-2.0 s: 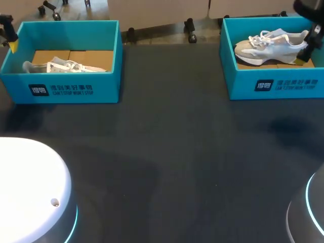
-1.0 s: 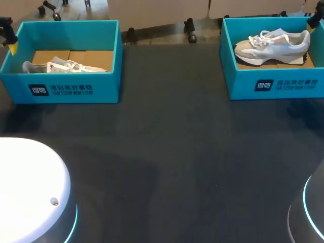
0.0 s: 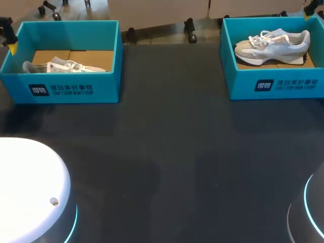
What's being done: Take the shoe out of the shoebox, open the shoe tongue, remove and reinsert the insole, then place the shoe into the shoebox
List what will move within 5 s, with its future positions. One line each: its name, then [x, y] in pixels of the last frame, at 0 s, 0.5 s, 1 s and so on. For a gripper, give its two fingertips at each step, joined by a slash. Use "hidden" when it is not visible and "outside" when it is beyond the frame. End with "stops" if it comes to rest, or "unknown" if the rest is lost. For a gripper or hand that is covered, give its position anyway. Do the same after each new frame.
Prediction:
robot's right gripper: [306, 19]/outside [303, 26]/outside [304, 27]/outside [310, 28]/outside [309, 26]/outside [311, 27]/outside [308, 29]/[319, 29] [304, 32]/[314, 32] [302, 37]/[313, 37] [304, 42]/[314, 41] [303, 44]/[314, 43]

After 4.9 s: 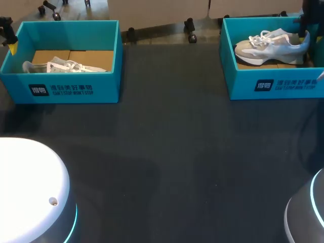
white and beige sneaker: [272, 48] [272, 48] [273, 43] [274, 39] [275, 32] [276, 20] [274, 17] [266, 17] [252, 22] [241, 30] [229, 39]
robot's right gripper: [304, 43]/[315, 42] [300, 48]/[311, 47] [299, 49]/[309, 49] [304, 48]/[307, 48] [311, 34]/[315, 33] [316, 20]/[319, 19] [316, 10]/[320, 9] [306, 14]/[310, 13] [294, 21]/[298, 20] [285, 30]/[289, 29] [272, 40]/[276, 40]

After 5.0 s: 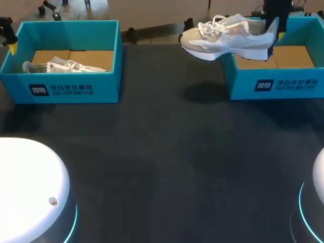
white and beige sneaker: [229, 39] [231, 40] [218, 46] [205, 52] [191, 64] [184, 83] [172, 104] [163, 123] [167, 132] [170, 140] [170, 146]
robot's right gripper: [272, 40]/[276, 40] [273, 41]/[278, 41] [269, 47]/[273, 47] [251, 54]/[255, 54] [238, 66]/[243, 65] [232, 86]/[237, 86] [223, 106]/[228, 105] [214, 125]/[219, 125] [216, 133]/[220, 133] [219, 136]/[223, 135] [216, 141]/[220, 141]

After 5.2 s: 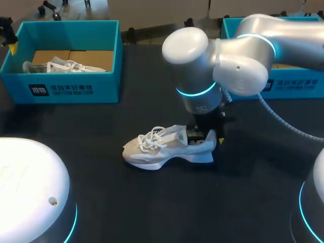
robot's right gripper: [215, 142]/[219, 142] [210, 144]/[219, 143] [199, 138]/[225, 130] [193, 118]/[217, 104] [192, 107]/[207, 88] [195, 108]/[202, 88] [194, 111]/[200, 91] [202, 125]/[206, 104] [212, 133]/[211, 109] [221, 139]/[217, 114] [230, 144]/[227, 119]

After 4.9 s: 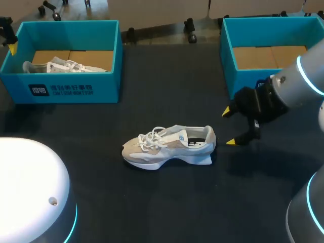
robot's left gripper: [12, 54]/outside [12, 54]/outside [12, 54]/outside [12, 54]/outside [12, 54]/outside [12, 54]/outside [12, 54]/outside [12, 54]/outside [12, 54]/outside [19, 53]/outside [27, 53]/outside
robot's right gripper: [229, 143]/[225, 118] [230, 148]/[227, 124] [221, 151]/[219, 129] [214, 154]/[212, 131] [209, 153]/[207, 131] [202, 156]/[201, 134] [199, 159]/[198, 137] stops

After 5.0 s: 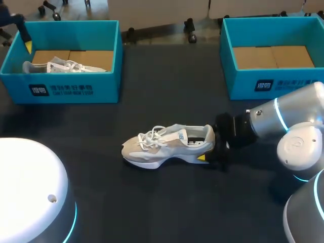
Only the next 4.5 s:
robot's left gripper: [27, 53]/outside [51, 56]/[26, 70] [66, 62]/[45, 79] [67, 66]/[48, 86] [68, 66]/[54, 88] [70, 65]/[69, 87] [68, 75]/[81, 91] [67, 85]/[88, 97] [70, 93]/[95, 100] [86, 109]/[114, 113]

